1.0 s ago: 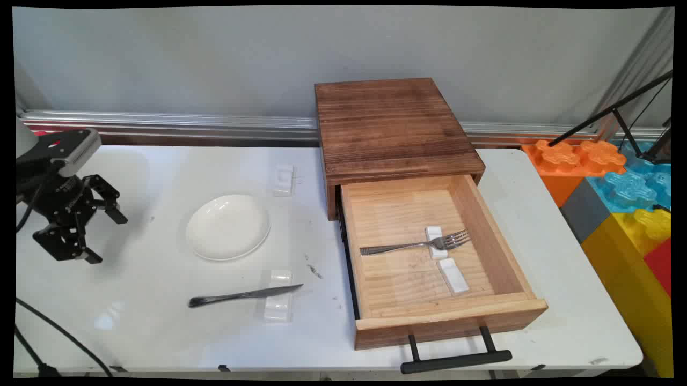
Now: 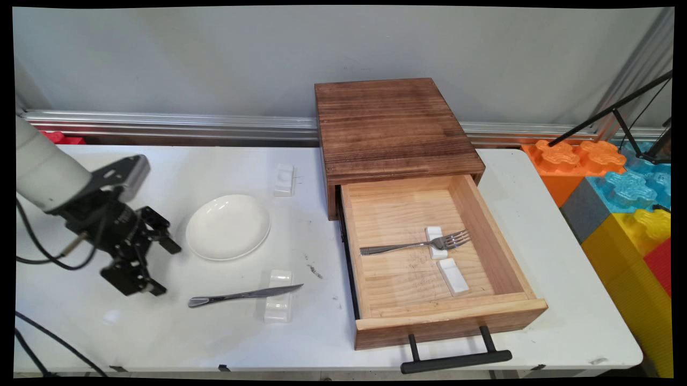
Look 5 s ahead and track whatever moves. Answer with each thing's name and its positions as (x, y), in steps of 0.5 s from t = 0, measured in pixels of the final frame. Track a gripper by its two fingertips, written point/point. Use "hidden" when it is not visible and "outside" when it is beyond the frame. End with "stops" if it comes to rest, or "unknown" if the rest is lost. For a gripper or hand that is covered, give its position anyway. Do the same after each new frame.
silver table knife: (246, 295) (246, 295) (246, 295) (246, 295) (246, 295) (246, 295) (247, 292) (248, 288) (246, 272) (261, 253) (295, 241)
black robot gripper: (178, 251)/(163, 293) (212, 261)/(201, 304) (234, 266)/(225, 308) (238, 272)/(231, 307) (242, 279)/(237, 306) (246, 285)/(243, 305) (246, 286)/(244, 300) (246, 286)/(245, 294) (244, 271)/(243, 278) (259, 251)/(258, 259) (292, 240)/(292, 248)

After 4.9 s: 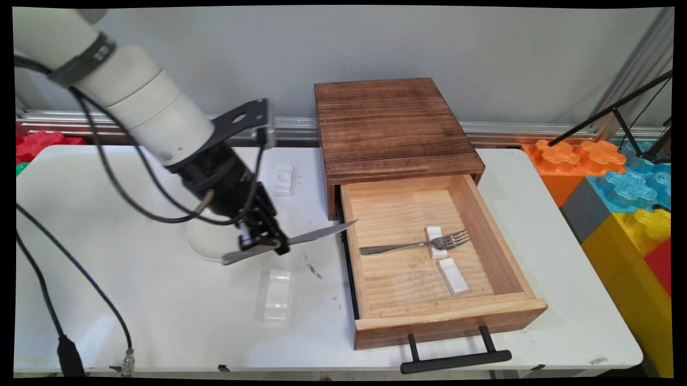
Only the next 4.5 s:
silver table knife: (290, 241) (331, 241) (372, 240) (405, 241) (429, 244) (437, 255) (436, 265) (432, 272) (428, 277) (424, 283)
black robot gripper: (287, 240)/(287, 248) (327, 240)/(327, 248) (367, 239)/(368, 248) (400, 240)/(401, 249) (424, 243)/(425, 252) (432, 254)/(433, 262) (431, 264)/(432, 272) (428, 271)/(429, 279) (426, 276)/(427, 285) (423, 282)/(425, 291)

